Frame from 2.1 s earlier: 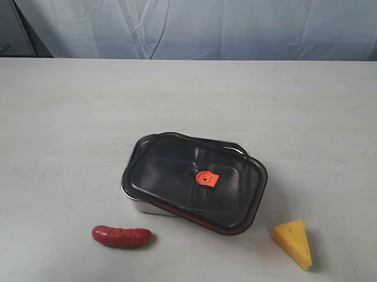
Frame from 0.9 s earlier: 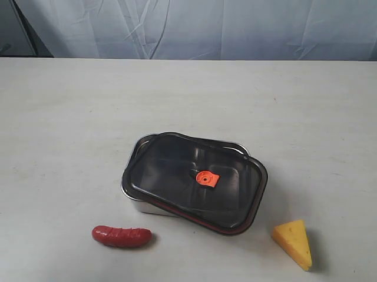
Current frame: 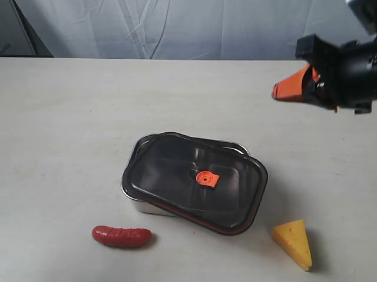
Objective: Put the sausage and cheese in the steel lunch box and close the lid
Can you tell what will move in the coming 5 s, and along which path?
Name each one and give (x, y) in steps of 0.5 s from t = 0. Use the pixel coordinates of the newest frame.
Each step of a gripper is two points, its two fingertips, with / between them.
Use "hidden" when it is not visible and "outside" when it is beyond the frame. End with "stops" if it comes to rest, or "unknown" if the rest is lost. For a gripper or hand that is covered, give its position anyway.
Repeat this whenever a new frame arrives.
dark translucent lid with orange valve: (195, 182) (195, 182) (195, 182) (195, 182) (195, 182) (194, 182) (192, 181) (192, 176) (193, 169) (199, 142) (225, 95)
robot's right gripper: (276, 93)/(276, 93) (283, 144)/(284, 145) (279, 165)/(294, 183) (259, 172)/(269, 190) (257, 167)/(265, 184) (256, 170)/(263, 184) (247, 170)/(253, 181) (249, 174)/(253, 180) (250, 170)/(252, 176) (256, 128)/(258, 133) (263, 70)/(265, 75)

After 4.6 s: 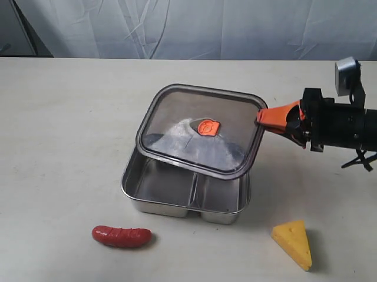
dark translucent lid with orange valve: (201, 130) (231, 86) (261, 42) (251, 66) (252, 98) (254, 103) (255, 108) (257, 114) stops
red sausage: (122, 236) (122, 236) (122, 236) (122, 236) (122, 236) (122, 236) (122, 236) (122, 236) (122, 236) (122, 239) (123, 244)
robot's right gripper: (257, 117)/(259, 122) (269, 57)/(272, 61) (286, 27)/(293, 22) (268, 76)/(271, 67) (263, 110)/(265, 102) (250, 140)/(257, 118) (183, 123)/(193, 99) (140, 210)/(138, 176) (121, 254)/(117, 218) (109, 256)/(111, 222) (110, 261)/(113, 228)

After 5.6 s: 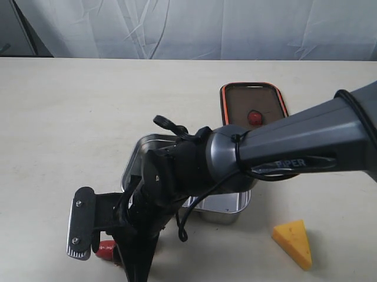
red sausage: (124, 250) (105, 231) (128, 182) (161, 176) (160, 198) stops
robot's right gripper: (118, 265)/(119, 241) (103, 256)/(104, 231) (131, 158)/(142, 141) (150, 180)/(163, 164) (173, 167)/(190, 150) (249, 205)/(271, 188) (281, 228)/(307, 216) (277, 243)/(303, 235) (284, 250)/(310, 240) (279, 250)/(318, 233) (268, 250)/(306, 235)

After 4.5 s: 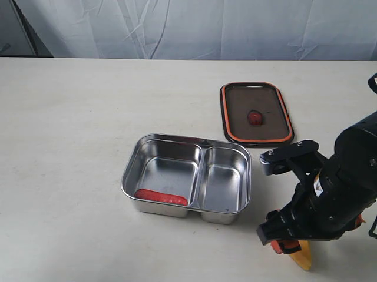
yellow cheese wedge: (294, 243) (297, 245) (280, 202) (261, 166) (240, 159) (233, 167) (220, 177) stops
robot's right gripper: (278, 249)/(317, 232) (268, 250)/(305, 235) (277, 243)/(306, 233) (237, 159)/(265, 153) (220, 163)/(246, 157) (220, 159)/(245, 150) (214, 166)/(252, 149) (227, 125)/(259, 116) (274, 104)/(306, 105) (270, 120)/(300, 122) (276, 133)/(305, 134)

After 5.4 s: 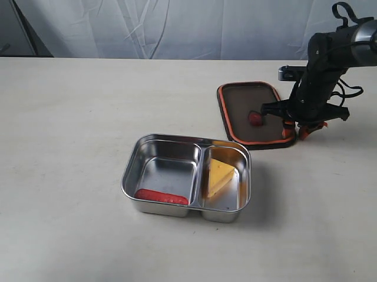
dark translucent lid with orange valve: (256, 115) (252, 79) (248, 44) (246, 32) (250, 57) (215, 83) (171, 109) (167, 110) (156, 116) (145, 123) (145, 121)
robot's left gripper: outside outside outside outside outside outside (27, 124)/(27, 101) (59, 124)/(64, 104) (92, 119)/(105, 103) (127, 110)/(141, 98) (133, 111)/(139, 107)
robot's right gripper: (284, 137)/(300, 138) (280, 135)/(287, 136) (280, 82)/(287, 83) (296, 88)/(303, 89) (304, 101)/(312, 103) (273, 113)/(281, 112) (247, 129)/(254, 126) (241, 123)/(248, 120) (235, 130)/(243, 128) (220, 143)/(228, 139) (224, 142)/(226, 141)

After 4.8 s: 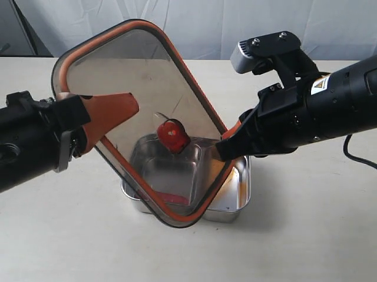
dark translucent lid with orange valve: (144, 122) (145, 121) (112, 88) (107, 100) (128, 113) (155, 127) (183, 140) (180, 145) (178, 151) (179, 154) (179, 155)
robot's left gripper: (133, 110)/(138, 106) (135, 111)/(141, 109) (101, 74)/(110, 76) (96, 84)/(105, 91) (151, 91)/(154, 102) (177, 122)/(177, 131) (202, 143)/(200, 151) (197, 150)/(196, 158) (202, 146)/(196, 169) (214, 155)/(207, 182) (219, 159)/(210, 186)
robot's right gripper: (224, 142)/(226, 141) (212, 147)/(236, 136) (268, 90)/(300, 80) (301, 96)/(336, 89) (320, 91)/(357, 81) (370, 73)/outside outside outside outside outside outside

